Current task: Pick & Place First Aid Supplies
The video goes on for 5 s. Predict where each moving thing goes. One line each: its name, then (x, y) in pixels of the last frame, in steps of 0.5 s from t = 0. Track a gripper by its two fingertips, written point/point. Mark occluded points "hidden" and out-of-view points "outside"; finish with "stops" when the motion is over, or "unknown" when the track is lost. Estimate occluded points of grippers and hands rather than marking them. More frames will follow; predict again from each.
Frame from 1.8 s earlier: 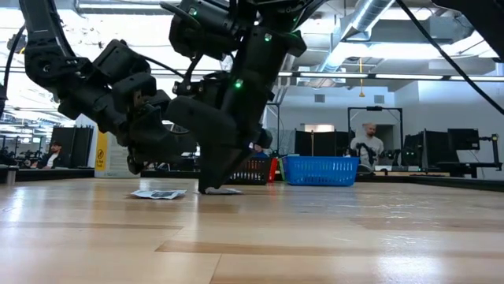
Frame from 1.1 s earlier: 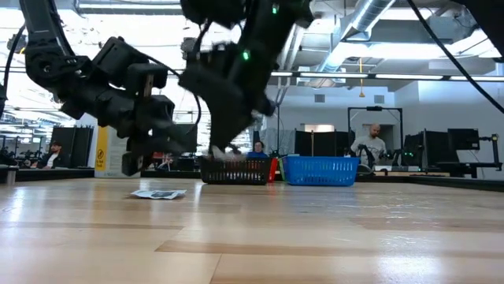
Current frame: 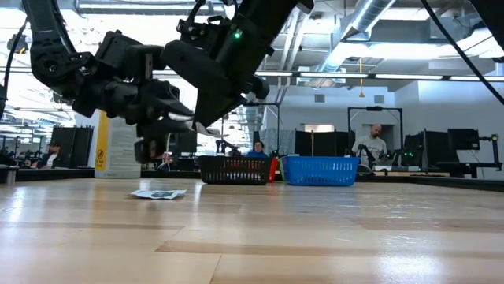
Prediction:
small white sachet: (206, 130) (204, 129) (204, 128) (209, 129) (213, 130) hidden (224, 136) hidden hidden hidden hidden
robot's left gripper: (193, 127)/(193, 115) (189, 131)/(191, 119) (192, 126)/(192, 117) (196, 123)/(196, 123) (213, 117)/(213, 116) (220, 127)/(220, 127) (213, 138)/(215, 135) (211, 138)/(214, 133) (197, 114)/(198, 110) (185, 105)/(186, 102) (180, 106)/(180, 102)
robot's right gripper: (200, 127)/(201, 127) (200, 125)/(200, 125) (198, 123)/(199, 123) (196, 124)/(203, 124) (207, 136)/(223, 134) (234, 151)/(246, 147) (234, 151)/(244, 148) (246, 150)/(256, 145) (263, 74)/(272, 73) (311, 30)/(312, 37) (368, 59)/(364, 68)

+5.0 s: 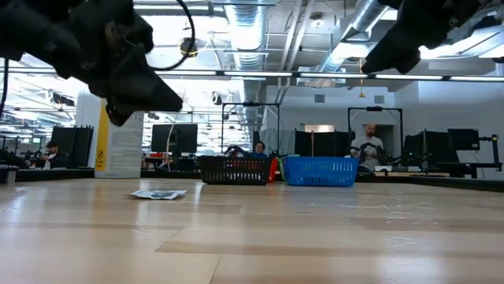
white packet with dark print: (158, 194) (158, 194) (158, 194) (158, 194) (158, 194) (162, 192) (165, 190) (180, 177) (215, 93) hidden hidden
robot's left gripper: (180, 106)/(180, 102) (179, 175)/(180, 174) (166, 181)/(165, 182) (187, 156)/(185, 152) (195, 156)/(190, 154) (186, 192)/(182, 196) (183, 200)/(183, 202) (197, 181)/(198, 181) (227, 94)/(227, 94) (234, 106)/(234, 106) (246, 118)/(248, 117)

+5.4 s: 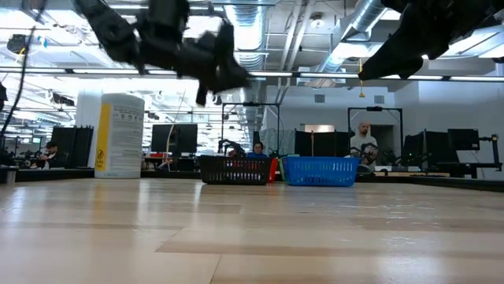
robot's left gripper: (252, 90)/(256, 84) (198, 27)/(199, 18) (159, 59)/(159, 50) (154, 82)/(153, 73) (153, 84)/(153, 75) (154, 81)/(153, 73) (153, 75)/(152, 66) (138, 30)/(135, 20) (127, 14)/(122, 3) (130, 22)/(126, 12) (132, 65)/(128, 59)
robot's right gripper: (364, 67)/(360, 75) (366, 66)/(362, 74) (368, 65)/(363, 74) (370, 46)/(364, 59) outside (450, 26)/(432, 42) (443, 61)/(427, 73) (443, 69)/(428, 83) stops

